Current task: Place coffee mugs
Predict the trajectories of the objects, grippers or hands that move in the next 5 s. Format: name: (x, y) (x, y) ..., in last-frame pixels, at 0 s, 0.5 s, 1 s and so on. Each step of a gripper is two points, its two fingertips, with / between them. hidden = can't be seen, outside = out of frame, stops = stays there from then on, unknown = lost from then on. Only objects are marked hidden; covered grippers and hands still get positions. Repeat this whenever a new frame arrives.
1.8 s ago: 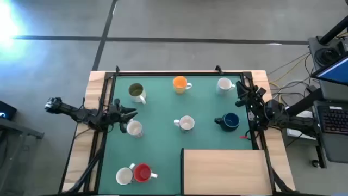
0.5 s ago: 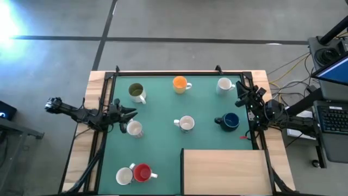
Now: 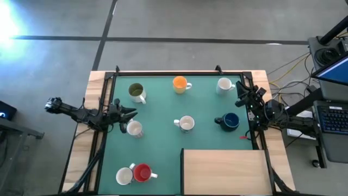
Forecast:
robot's right gripper: (237, 82)/(237, 82) (237, 82)/(238, 82) (237, 82)/(238, 82) (237, 82)/(238, 82) (236, 83)/(237, 82) (241, 78)/(241, 77) (236, 83)/(238, 82) (229, 86)/(232, 86) (218, 91)/(222, 90) (217, 87)/(222, 87) (216, 87)/(220, 86)

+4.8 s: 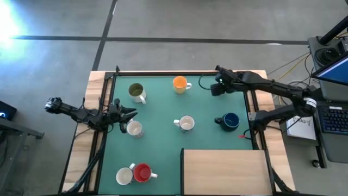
white and light blue patterned mug: hidden hidden hidden (225, 90) (215, 90) (210, 94) (208, 105) (212, 118) (219, 133) (227, 147) (233, 156)
robot's right gripper: (217, 86)/(221, 85) (214, 87)/(218, 86) (215, 89)/(216, 88) (214, 91)/(214, 91) (208, 89)/(208, 89) (205, 97)/(205, 97) (205, 108)/(205, 108) (209, 124)/(209, 124) (220, 142)/(220, 142) (232, 157)/(232, 157) (238, 166)/(238, 165)

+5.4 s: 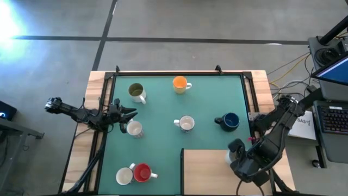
white and light blue patterned mug: (235, 158) (238, 160) (239, 160) (240, 160) hidden (243, 163) (250, 165) (253, 166) stops
robot's right gripper: (241, 171)/(240, 170) (244, 173)/(243, 172) (247, 175)/(244, 170) (244, 179)/(242, 173) (233, 174)/(234, 171) (235, 174)/(235, 172) (251, 179)/(251, 179) (256, 173)/(256, 173) (260, 176)/(260, 175) stops

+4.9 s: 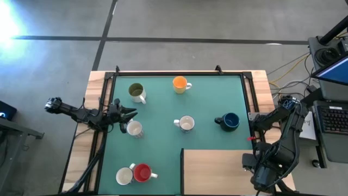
white and light blue patterned mug: (255, 166) (255, 166) (255, 170) (256, 175) (257, 178) (258, 180) (259, 181) (260, 182) (265, 183) stops
robot's right gripper: (258, 176)/(258, 174) (260, 177)/(260, 176) (259, 185)/(259, 184) outside/(264, 195) outside outside outside outside (275, 195)/(276, 192) (256, 169)/(256, 166) (233, 133)/(233, 131)

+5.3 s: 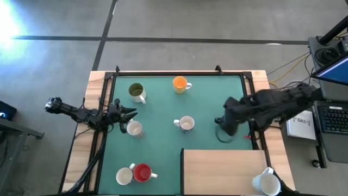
dark blue mug: (229, 122) (229, 122) (230, 122) (232, 122) (228, 122) (221, 121) (219, 120) (220, 120) (225, 121) (231, 125) (238, 137)
robot's right gripper: (224, 122)/(226, 119) (219, 124)/(224, 120) (223, 126)/(227, 122) (224, 129)/(227, 126) (219, 127)/(219, 127) (207, 119)/(207, 119) (205, 119)/(208, 118) (211, 123)/(213, 121) (213, 123)/(213, 122) (220, 124)/(220, 124) (223, 140)/(223, 140)

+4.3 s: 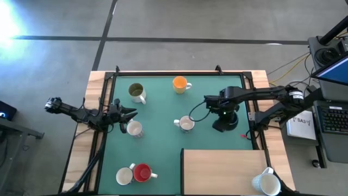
dark blue mug: (228, 121) (235, 132) (242, 144) (254, 152) (257, 154) stops
robot's right gripper: (220, 125)/(220, 125) (218, 129)/(219, 129) (236, 156)/(236, 156) (256, 171)/(256, 171) (257, 171)/(257, 170) (260, 172)/(260, 171) (265, 174)/(265, 173) (263, 174)/(263, 172) (262, 173)/(262, 172) (260, 174)/(260, 173) (264, 179)/(265, 174)

